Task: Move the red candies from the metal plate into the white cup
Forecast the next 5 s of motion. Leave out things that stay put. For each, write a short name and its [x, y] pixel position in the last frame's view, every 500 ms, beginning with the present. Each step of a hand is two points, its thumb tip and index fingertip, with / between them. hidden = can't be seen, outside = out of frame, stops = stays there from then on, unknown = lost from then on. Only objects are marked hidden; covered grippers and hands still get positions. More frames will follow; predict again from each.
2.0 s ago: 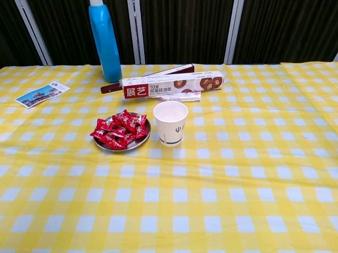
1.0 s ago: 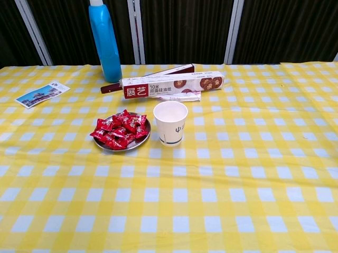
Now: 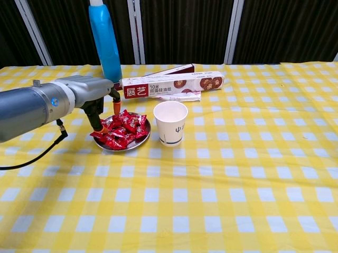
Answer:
red wrapped candy: [107, 125] [112, 126] [119, 112] [157, 89] [166, 119] hidden hidden hidden hidden hidden hidden
red wrapped candy: [130, 125] [130, 125] [132, 125] [132, 125] [132, 125] [132, 125] [132, 125] [133, 126] [131, 127] [129, 116] [140, 88]
red wrapped candy: [140, 132] [142, 131] [142, 131] [142, 131] [142, 131] [142, 131] [142, 131] [141, 132] [136, 137] [134, 137] [134, 137]
robot hand: [107, 131]/[117, 114] [111, 134]/[116, 122] [119, 116]/[121, 110] [158, 95]/[160, 87] [166, 111]/[169, 98] [145, 105]/[152, 89] [118, 127]/[127, 114] [127, 131]/[139, 120] [133, 133]/[138, 127] [132, 122]/[135, 118] [145, 97]/[146, 93]

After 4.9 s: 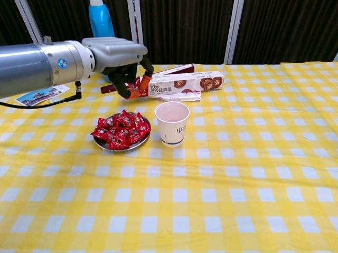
red wrapped candy: [136, 86] [159, 99] hidden hidden hidden hidden hidden hidden hidden hidden hidden
red wrapped candy: [121, 133] [121, 133] [121, 133] [121, 133] [121, 133] [123, 133] [125, 134] [121, 129] [118, 113] [137, 89] [165, 98]
red wrapped candy: [128, 123] [128, 123] [128, 123] [128, 123] [128, 123] [131, 124] [135, 125] [133, 125] stops
robot hand: [140, 94]/[141, 91] [163, 106]/[164, 103] [168, 119]/[180, 103] [120, 114]/[131, 99] [106, 128]/[116, 115] [104, 139]/[114, 127] [114, 141]/[120, 130] [109, 135]/[112, 129] [108, 116]/[109, 113] [127, 92]/[127, 89] [155, 100]/[156, 97]

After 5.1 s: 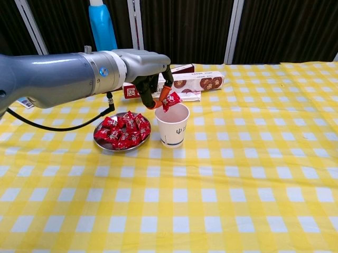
red wrapped candy: [114, 137] [114, 137] [114, 137] [114, 137] [116, 135] [119, 134] [121, 123] [139, 92] [163, 106] [173, 121] [173, 121]
robot hand: [161, 103]/[162, 100] [165, 111]/[168, 102] [134, 116]/[140, 104] [105, 135]/[113, 121] [111, 139]/[119, 127] [116, 139]/[123, 131] [120, 128]/[124, 119] [138, 96]/[141, 87] [162, 111]/[166, 100] [153, 111]/[160, 97] [121, 118]/[129, 105]

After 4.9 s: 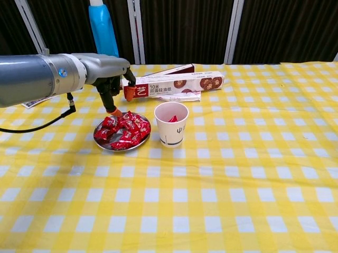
red wrapped candy: [126, 137] [126, 137] [126, 138] [128, 139] [130, 124] [154, 89] [172, 108] [168, 121] stops
red wrapped candy: [121, 145] [121, 145] [123, 146] [128, 144] [127, 143] [127, 143] [127, 143] [127, 143] [127, 143] [127, 143] [132, 143]
robot hand: [122, 115]/[129, 101] [116, 133]/[128, 121] [117, 143]/[130, 133] [123, 142]/[130, 135] [127, 127]/[130, 119] [151, 92]/[153, 86] [170, 110]/[172, 104] [162, 106]/[171, 96] [121, 123]/[133, 109] [111, 142]/[124, 129] [127, 149]/[135, 138]

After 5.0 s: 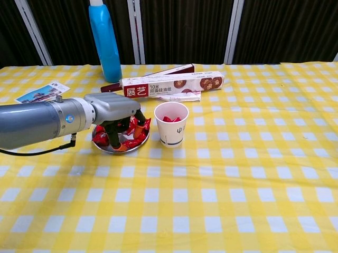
red wrapped candy: [132, 143] [133, 141] [141, 101] [174, 104] [171, 116] stops
red wrapped candy: [128, 127] [127, 127] [125, 128] [125, 128] [125, 128] [125, 128] [125, 128] [125, 128] [127, 125] [139, 107] [162, 99]
red wrapped candy: [140, 135] [139, 135] [137, 135] [137, 135] [137, 135] [137, 135] [137, 135] [137, 136] [136, 137] [128, 140] [127, 140]
robot hand: [127, 149]/[135, 138] [129, 144]/[133, 137] [138, 105]/[142, 99] [171, 108]/[174, 101] [167, 113]/[172, 102] [128, 118]/[134, 106] [116, 126]/[124, 114] [120, 131]/[127, 122] [124, 127]/[128, 120] [135, 108]/[140, 102] [158, 99]/[162, 92]

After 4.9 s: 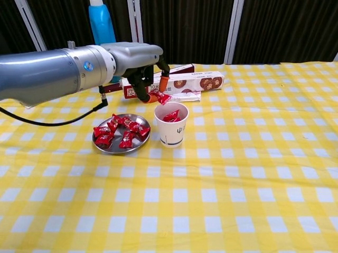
red wrapped candy: [161, 97] [167, 107] [171, 113] [171, 113] [171, 113] [171, 113] [171, 113] [171, 113] [172, 115] [174, 116] [175, 117]
red wrapped candy: [127, 140] [127, 140] [127, 140] [127, 140] [127, 140] [127, 141] [128, 127] [148, 107] [166, 105] [166, 112] [165, 115]
robot hand: [157, 98]/[161, 92] [161, 105]/[168, 95] [150, 106]/[158, 93] [123, 115]/[131, 102] [118, 140]/[127, 129] [123, 148]/[133, 136] [124, 131]/[131, 122] [146, 111]/[151, 103] [164, 111]/[171, 101] [170, 111]/[180, 96] [154, 100]/[165, 84]

